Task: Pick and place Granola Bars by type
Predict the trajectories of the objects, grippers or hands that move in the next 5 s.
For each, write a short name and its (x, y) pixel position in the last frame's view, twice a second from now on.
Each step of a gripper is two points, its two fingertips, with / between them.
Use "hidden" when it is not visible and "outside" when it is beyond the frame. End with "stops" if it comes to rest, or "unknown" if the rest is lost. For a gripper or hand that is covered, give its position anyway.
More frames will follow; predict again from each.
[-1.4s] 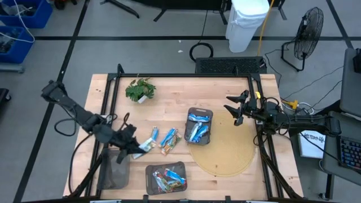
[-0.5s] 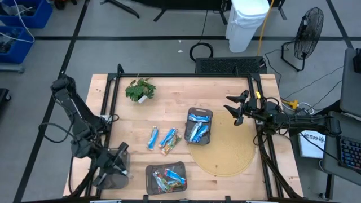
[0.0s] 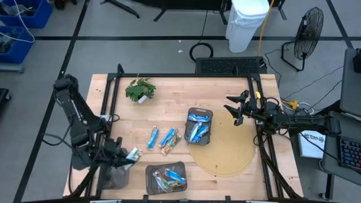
white and green granola bar: (131, 159) (126, 152) (121, 146) hidden hidden hidden (115, 167) stops
robot's left gripper: (135, 162)/(135, 162) (128, 168)/(127, 169) (121, 154)/(121, 154) (118, 156)/(118, 156) (110, 165)/(110, 165) (113, 168)/(113, 168) (112, 167)/(115, 169) (123, 163)/(125, 164) (143, 140)/(143, 141) (145, 136)/(146, 138) (149, 137)/(152, 141)

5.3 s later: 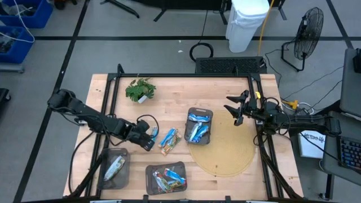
blue granola bar: (153, 138) (153, 138) (153, 138) (153, 138) (155, 132) (147, 133) (134, 147) (121, 151) (120, 158) (119, 164) (118, 168)
robot's left gripper: (147, 137)/(150, 140) (150, 141)/(153, 144) (150, 140)/(153, 143) (151, 142)/(151, 142) (153, 136)/(153, 136) (146, 140)/(146, 140) (132, 154)/(132, 154) (118, 159)/(118, 159) (105, 170)/(105, 170) (112, 176)/(112, 176) (113, 176)/(114, 176)

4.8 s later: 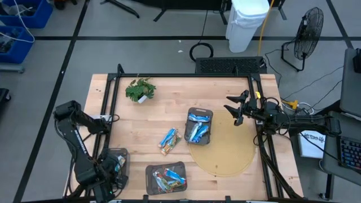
robot's left gripper: (113, 175)/(114, 176) (114, 176)/(114, 176) (112, 174)/(116, 176) (122, 160)/(126, 163) (149, 142)/(151, 147) (167, 131)/(168, 136) (160, 130)/(162, 134) (161, 138)/(163, 141) (163, 142)/(165, 145) (163, 142)/(165, 145) (160, 141)/(162, 144)

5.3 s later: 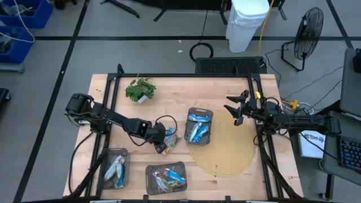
blue granola bar: (166, 135) (166, 135) (163, 128) (156, 128) (144, 145) (140, 163) (130, 167) (108, 160) (110, 164) hidden hidden
robot's left gripper: (158, 140)/(161, 143) (158, 140)/(160, 142) (161, 134)/(161, 134) (152, 134)/(153, 135) (141, 157)/(141, 158) (139, 175)/(139, 176) (126, 177)/(126, 178) (104, 169)/(104, 169) (105, 174)/(106, 174) (113, 174)/(113, 174) (113, 171)/(113, 171)

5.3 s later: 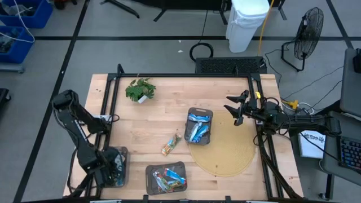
robot's left gripper: (112, 168)/(112, 168) (112, 169)/(114, 170) (112, 181)/(114, 182) (134, 166)/(135, 169) (150, 141)/(151, 144) (161, 138)/(163, 140) (161, 143)/(165, 149) (163, 146)/(167, 152) (167, 143)/(172, 149) (168, 146)/(172, 151) (167, 147)/(169, 149)

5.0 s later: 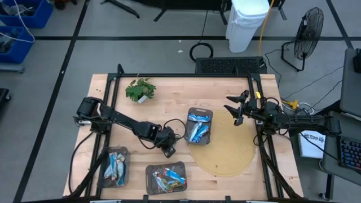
green and orange granola bar: (171, 143) (161, 136) (136, 142) (123, 156) (120, 163) stops
robot's left gripper: (167, 147)/(169, 149) (160, 139)/(160, 139) (136, 148)/(136, 148) (122, 159)/(122, 159) (112, 172)/(112, 172) (112, 172)/(112, 172) (113, 171)/(113, 171) (115, 172)/(115, 172) (115, 172)/(115, 172) (115, 172)/(115, 172) (118, 173)/(120, 173)

